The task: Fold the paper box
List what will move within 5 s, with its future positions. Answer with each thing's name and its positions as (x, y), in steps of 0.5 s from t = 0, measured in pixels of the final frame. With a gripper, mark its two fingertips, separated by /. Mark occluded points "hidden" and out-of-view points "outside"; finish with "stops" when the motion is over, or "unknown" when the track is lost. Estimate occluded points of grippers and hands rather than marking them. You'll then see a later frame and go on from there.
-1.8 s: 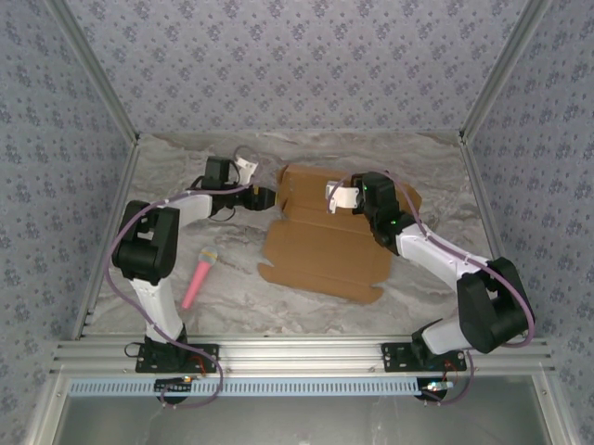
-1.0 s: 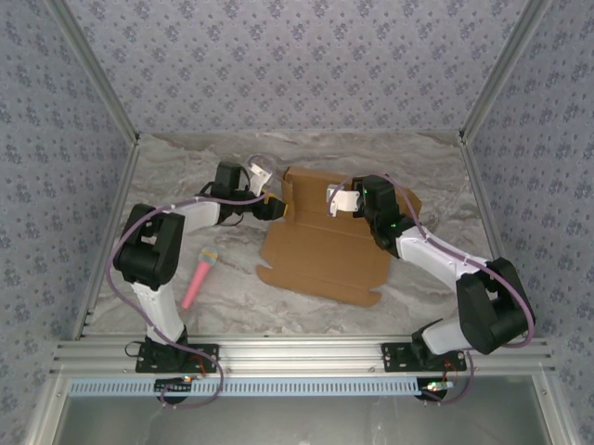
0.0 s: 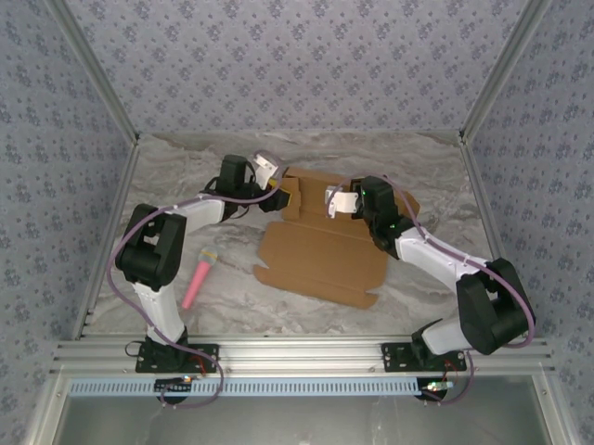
robot's left gripper: (282, 188)/(291, 195) (279, 199)/(288, 206) (275, 199)/(285, 206) (278, 196)/(285, 201) (282, 194)/(287, 197) (285, 189)/(292, 193) (285, 184)/(290, 187) (282, 180)/(287, 181) (281, 180)/(286, 180) (282, 181)/(289, 182) (275, 190)/(289, 194)

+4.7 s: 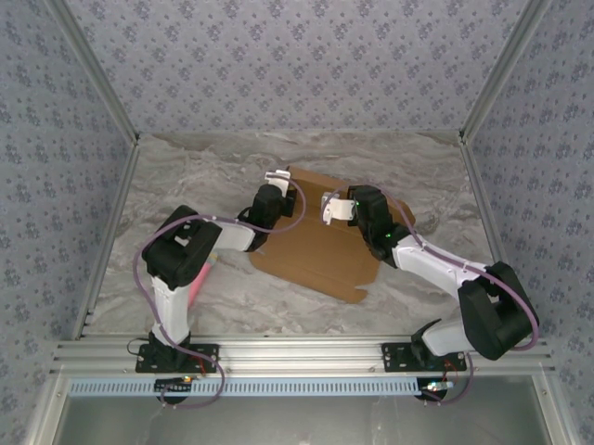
robot's left gripper: (280, 185)/(290, 188) (269, 189)/(285, 193) (274, 184)/(287, 187) (275, 184)/(289, 186) (281, 184)/(291, 185) (282, 184)/(289, 184) (282, 182)/(287, 182) (275, 187)/(291, 188) (265, 183)/(285, 186) (264, 156)/(282, 155) (281, 171)/(292, 169)

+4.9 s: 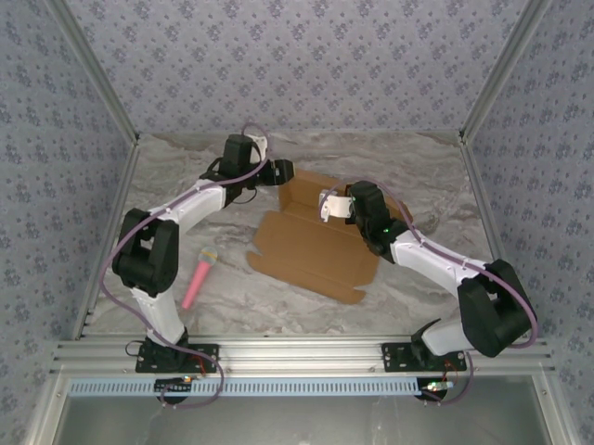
brown cardboard box: (324, 234) (323, 234) (322, 233) (321, 232) (321, 232) (320, 232) (320, 231) (320, 231) (314, 229) (309, 226) (310, 227)
robot's left gripper: (279, 170)/(293, 169) (283, 171)/(289, 169) (281, 170)/(284, 169) (273, 172)/(285, 167) (260, 185)/(277, 187) (272, 189)/(284, 195) (279, 181)/(284, 184) (281, 179)/(282, 180) (273, 180)/(274, 180) (262, 184)/(262, 184) (259, 186)/(260, 186)
robot's right gripper: (350, 189)/(350, 188) (349, 188)/(349, 188) (348, 187)/(348, 187) (346, 186)/(346, 185) (346, 185)/(346, 185) (346, 186)/(346, 185) (347, 185)/(347, 185) (348, 186)/(348, 184) (339, 200)/(344, 183) (342, 194)/(360, 174) (348, 176)/(374, 167)

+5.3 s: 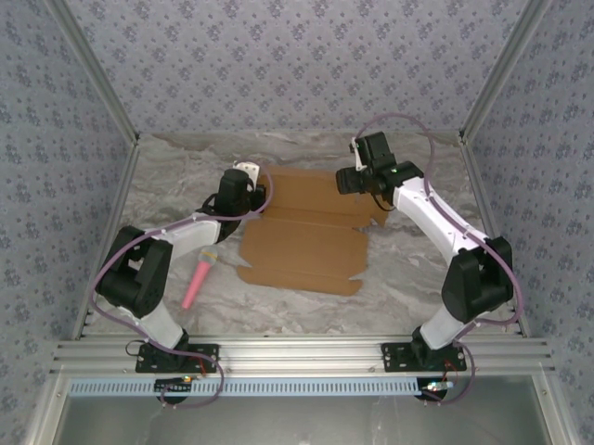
robot's right gripper: (344, 180)/(368, 177) (340, 180)/(363, 183) (338, 177)/(354, 183) (340, 178)/(358, 184) (351, 210)/(374, 213) (349, 223)/(371, 226) (349, 214)/(369, 218) (347, 212)/(361, 213) (338, 217)/(350, 217) (344, 211)/(362, 209) (366, 201)/(386, 198)

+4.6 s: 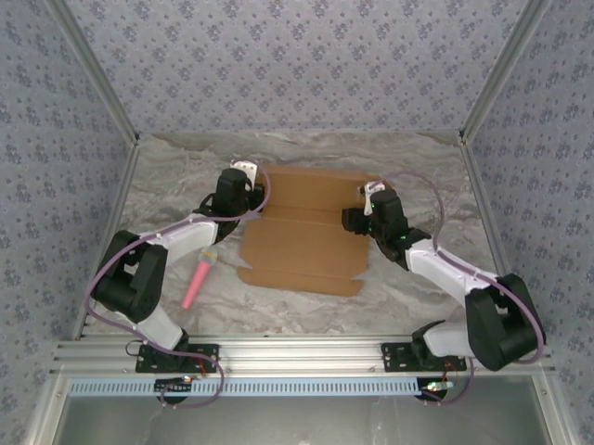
robot's right gripper: (347, 212)/(366, 210) (374, 198)/(395, 196) (411, 191)/(432, 195) (390, 199)/(405, 204) (375, 200)/(389, 201) (368, 201)/(381, 201) (360, 201)/(373, 198) (356, 200)/(368, 196) (353, 193)/(364, 189) stops

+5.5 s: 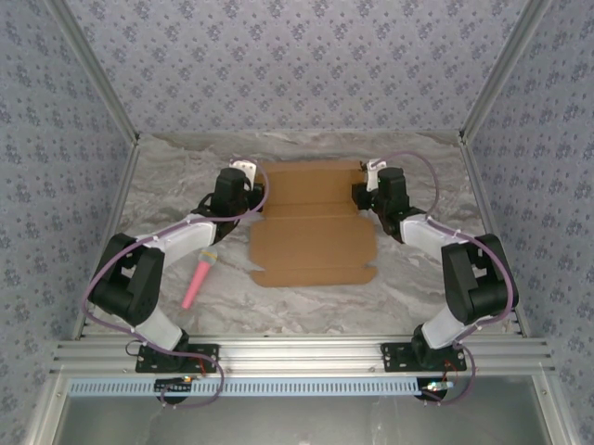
robot's left gripper: (258, 185)/(258, 185) (262, 188)/(262, 188) (264, 190)/(265, 190) (264, 190)/(264, 190) (268, 188)/(268, 188) (268, 190)/(269, 190) (268, 190)/(268, 191) (265, 194)/(270, 195) (261, 194)/(276, 199) (247, 173)/(266, 175) (256, 174)/(270, 172)
robot's right gripper: (355, 186)/(362, 185) (361, 189)/(365, 189) (362, 190)/(371, 191) (351, 194)/(376, 194) (359, 176)/(387, 175) (366, 175)/(383, 179) (365, 183)/(377, 187) stops

